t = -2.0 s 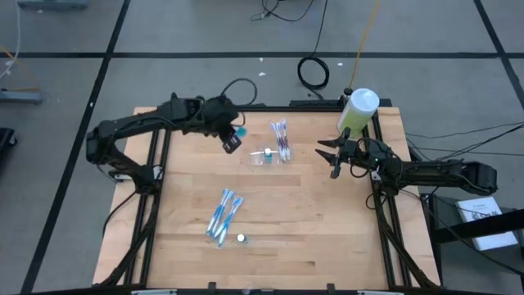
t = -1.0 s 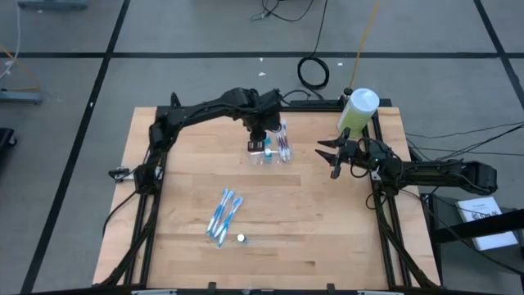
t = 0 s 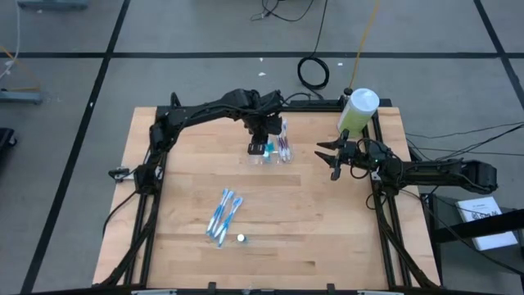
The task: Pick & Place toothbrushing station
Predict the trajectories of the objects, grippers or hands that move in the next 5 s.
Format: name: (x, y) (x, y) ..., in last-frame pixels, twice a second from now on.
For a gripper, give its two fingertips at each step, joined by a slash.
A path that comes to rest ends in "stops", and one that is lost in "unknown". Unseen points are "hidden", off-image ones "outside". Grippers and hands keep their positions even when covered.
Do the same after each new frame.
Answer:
robot's left gripper: (267, 137)/(267, 142) (268, 143)/(267, 147) (269, 144)/(268, 149) (269, 142)/(268, 146) (268, 142)/(267, 148) (265, 141)/(264, 148) (260, 130)/(259, 140) (257, 133)/(257, 144) (249, 174)/(245, 186) (233, 226)/(228, 239) (243, 238)/(238, 250)

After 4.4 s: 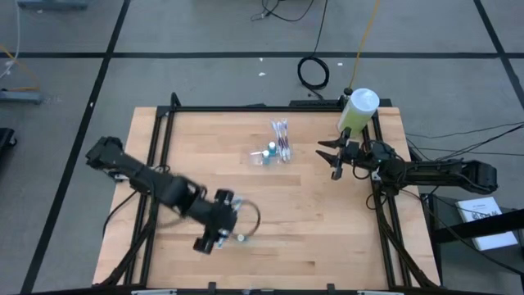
robot's left gripper: (234, 223)/(229, 236) (242, 235)/(237, 247) (248, 230)/(243, 242) (244, 230)/(239, 242) (243, 230)/(239, 241) (247, 229)/(246, 241) (248, 220)/(249, 232) (240, 215)/(238, 226) (228, 227)/(225, 238) (247, 230)/(242, 240) (248, 217)/(244, 227)

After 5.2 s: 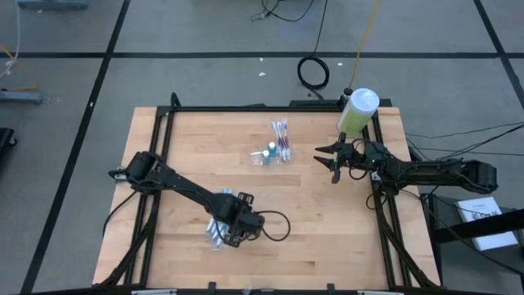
small teal mouthwash bottle: hidden hidden hidden hidden (268, 201) (283, 178) (290, 169) stops
robot's left gripper: (247, 217)/(243, 228) (247, 213)/(244, 223) (247, 217)/(243, 227) (253, 210)/(250, 216) (267, 201)/(263, 206) (287, 173)/(284, 179) (292, 166)/(288, 173) (292, 167)/(288, 174) (292, 168)/(289, 175) (295, 164)/(290, 174) (293, 150)/(289, 166)
robot's right gripper: (314, 156)/(315, 149) (314, 156)/(315, 149) (314, 156)/(315, 150) (314, 156)/(315, 149) (314, 156)/(315, 149) (313, 164)/(313, 157) (299, 171)/(299, 159) (285, 177)/(283, 164) (285, 179)/(283, 172) stops

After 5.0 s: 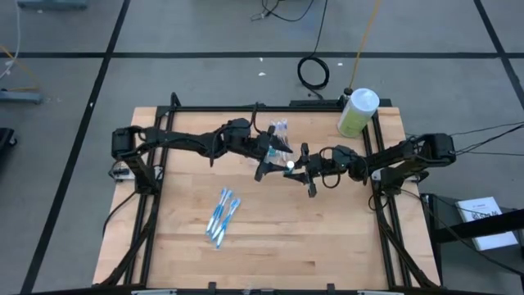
small teal mouthwash bottle: (289, 167) (287, 166) (287, 167) (288, 167) (288, 166) (287, 166) (283, 155) (275, 148) (271, 148) stops
robot's left gripper: (293, 150)/(289, 166) (279, 140)/(279, 157) (288, 151)/(286, 169) (289, 152)/(288, 169) (289, 152)/(288, 166) (289, 158)/(289, 166) (286, 152)/(286, 158) (273, 136)/(274, 141) (273, 140)/(273, 145) (274, 144)/(273, 149) (276, 143)/(274, 149)
robot's right gripper: (284, 177)/(283, 172) (283, 172)/(282, 167) (283, 174)/(283, 169) (283, 172)/(283, 167) (283, 172)/(283, 167) (283, 172)/(283, 168) (283, 172)/(283, 165) (289, 171)/(290, 159) (302, 169)/(303, 157) stops

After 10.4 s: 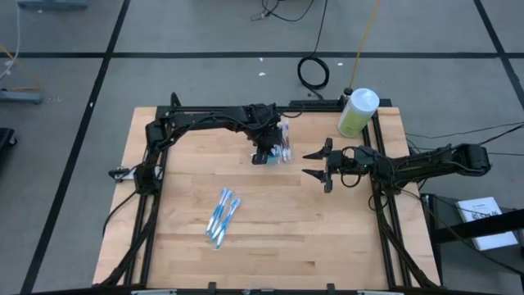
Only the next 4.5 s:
robot's left gripper: (274, 150)/(273, 155) (274, 150)/(273, 155) (274, 152)/(273, 157) (273, 150)/(272, 158) (272, 150)/(272, 156) (274, 146)/(273, 156) (263, 140)/(261, 152) (224, 165)/(228, 176) (214, 183)/(222, 189) (220, 188)/(228, 194)

